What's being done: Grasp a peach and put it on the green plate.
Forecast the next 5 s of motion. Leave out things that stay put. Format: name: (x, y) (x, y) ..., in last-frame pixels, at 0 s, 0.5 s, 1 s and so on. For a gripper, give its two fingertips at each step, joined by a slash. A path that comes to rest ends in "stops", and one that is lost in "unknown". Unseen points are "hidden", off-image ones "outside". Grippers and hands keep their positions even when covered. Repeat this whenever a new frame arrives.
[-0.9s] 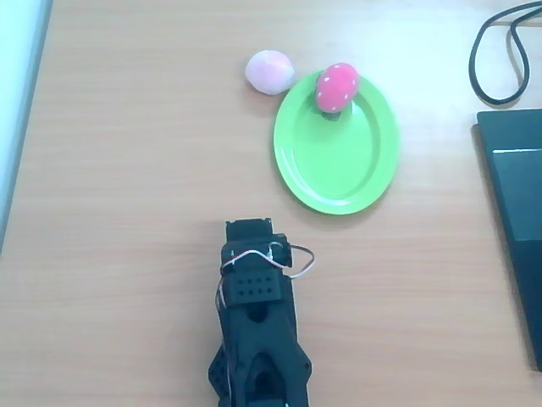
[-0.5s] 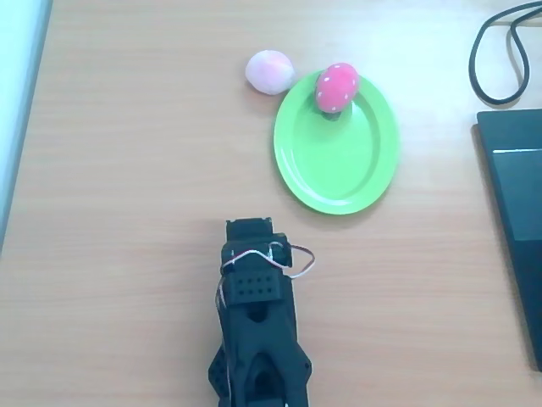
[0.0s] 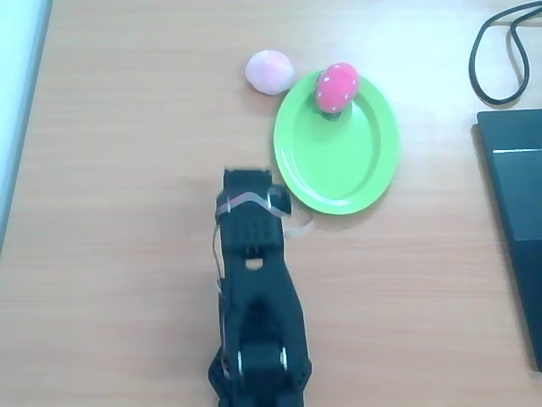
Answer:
pale pink peach: (270, 72) (270, 72) hidden hidden hidden hidden hidden hidden hidden hidden (249, 30)
black robot gripper: (251, 231)/(251, 226) (259, 129)/(259, 123) (267, 90)/(268, 78) (267, 88)/(268, 51) (266, 91)/(270, 48) (265, 94)/(274, 49) (263, 94)/(278, 54) (263, 93)/(276, 58) (263, 92)/(274, 61) (260, 88)/(271, 58) (251, 63)/(261, 31)

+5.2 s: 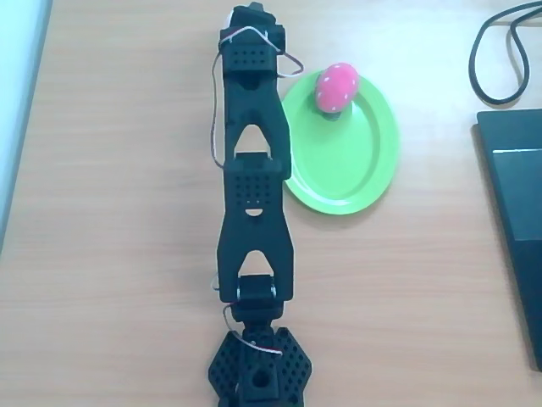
pale pink peach: (249, 30) hidden (318, 116) (334, 140) (340, 137) (339, 135) stops
black robot gripper: (246, 47)/(254, 14) (263, 95)/(271, 61) (309, 132)/(323, 99) (326, 155)/(340, 124) (331, 153)/(348, 117) (327, 150)/(347, 101) (302, 125)/(318, 75) (268, 128)/(275, 86) (234, 155)/(229, 125) (241, 216)/(239, 202) (243, 257)/(242, 252)

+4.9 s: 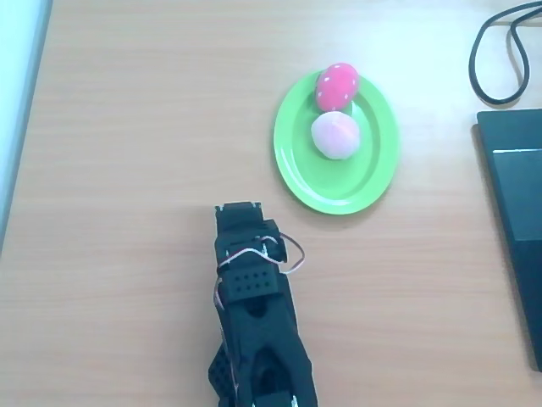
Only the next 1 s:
black robot gripper: (243, 254)/(242, 248) (243, 270)/(242, 265) (247, 276)/(246, 271)

